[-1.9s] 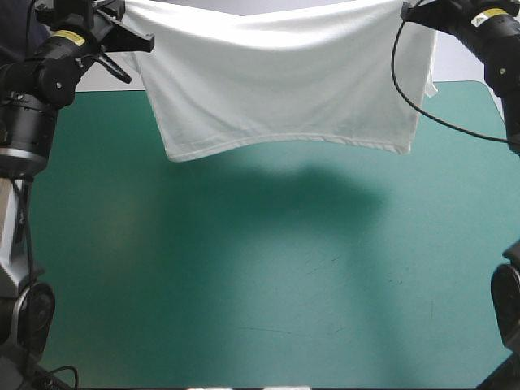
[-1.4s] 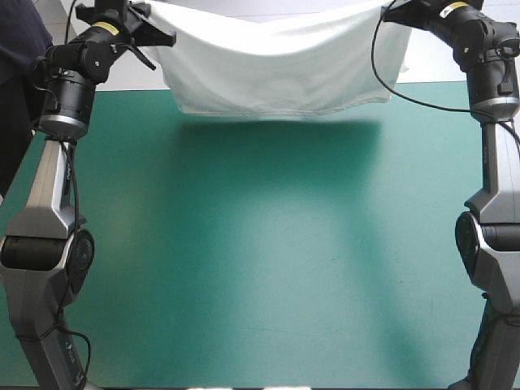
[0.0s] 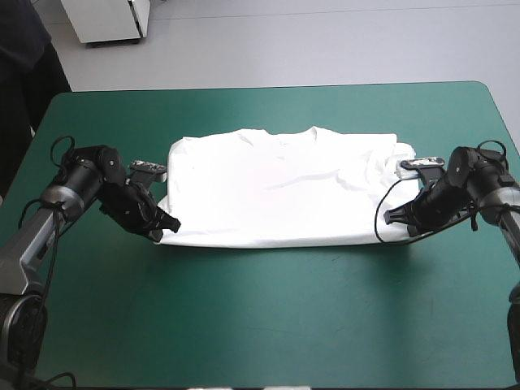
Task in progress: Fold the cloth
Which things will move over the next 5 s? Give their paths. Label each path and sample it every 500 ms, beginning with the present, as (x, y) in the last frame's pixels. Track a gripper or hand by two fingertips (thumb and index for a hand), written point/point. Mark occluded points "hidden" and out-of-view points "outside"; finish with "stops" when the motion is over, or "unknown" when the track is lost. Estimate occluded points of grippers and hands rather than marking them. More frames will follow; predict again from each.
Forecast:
white T-shirt: (288, 189) (288, 209) stops
left gripper: (162, 237)/(165, 234) (149, 262)/(156, 256) (136, 264)/(153, 249) (136, 272)/(152, 252) (154, 277)/(166, 264) (164, 273)/(171, 267) (170, 270)/(174, 266) (174, 271)/(178, 266) (175, 271)/(179, 266) (174, 270)/(179, 266) (166, 241)/(170, 236)
right gripper: (411, 234)/(409, 230) (418, 261)/(412, 255) (426, 267)/(413, 250) (435, 276)/(421, 246) (437, 276)/(421, 246) (434, 270)/(419, 247) (422, 266)/(411, 253) (429, 266)/(407, 261) (427, 277)/(410, 275) (415, 275)/(411, 273) (413, 240)/(410, 237)
human hand: outside outside outside outside outside outside outside (28, 28)/(18, 24) (133, 7)/(127, 6) outside outside

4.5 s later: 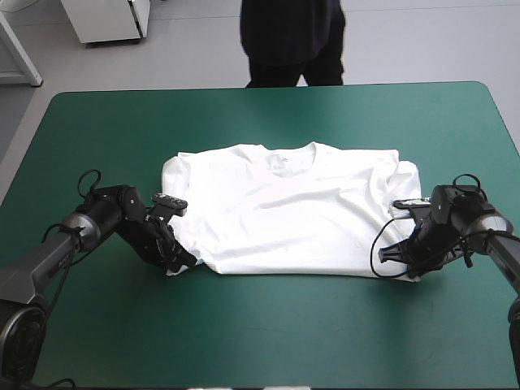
left gripper: (175, 271)/(179, 266) (167, 242)/(170, 237) (158, 213)/(161, 207) (162, 197)/(165, 192) (172, 205)/(179, 196) (173, 211)/(185, 193) (221, 200)/(231, 178) (262, 192)/(272, 174) (282, 202)/(288, 195) (287, 208)/(291, 205) (287, 208)/(291, 205)
right gripper: (415, 276)/(411, 274) (413, 241)/(410, 238) (411, 206)/(408, 201) (405, 179)/(402, 175) (399, 178)/(395, 174) (415, 179)/(405, 163) (463, 214)/(452, 184) (471, 227)/(462, 196) (460, 207)/(452, 181) (444, 192)/(424, 177) (433, 198)/(408, 188)

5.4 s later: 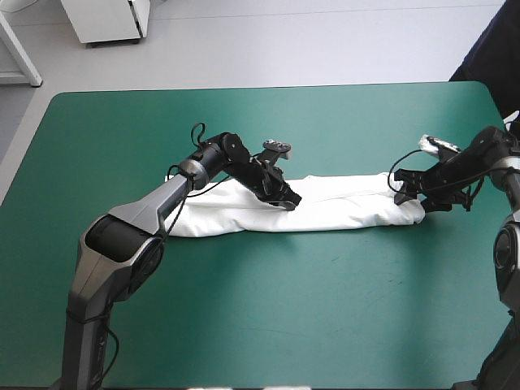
white T-shirt: (287, 204) (283, 204) (284, 199) (284, 193) (280, 186) (243, 188) (225, 203) stops
left gripper: (287, 208)/(291, 205) (287, 208)/(291, 205) (281, 202)/(285, 199) (274, 195)/(278, 192) (256, 171)/(260, 168) (184, 126)/(188, 119) (153, 150)/(158, 141) (147, 150)/(152, 142) (141, 151)/(146, 142) (139, 152)/(144, 143) (146, 154)/(150, 145)
right gripper: (423, 209)/(396, 202) (398, 205)/(390, 204) (392, 185)/(385, 183) (386, 164)/(381, 162) (371, 141)/(367, 138) (271, 153)/(268, 149) (213, 189)/(209, 187) (249, 189)/(241, 189) (285, 189)/(274, 192) (312, 192)/(295, 196) (301, 201)/(280, 202)

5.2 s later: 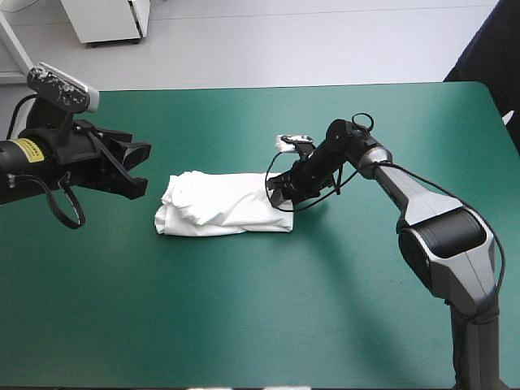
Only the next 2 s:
white T-shirt: (224, 204) (225, 203) (323, 197) (417, 193) (440, 201)
right gripper: (295, 203)/(274, 203) (285, 202)/(280, 202) (382, 196)/(378, 195) (480, 202)/(474, 201) (505, 214)/(500, 214)

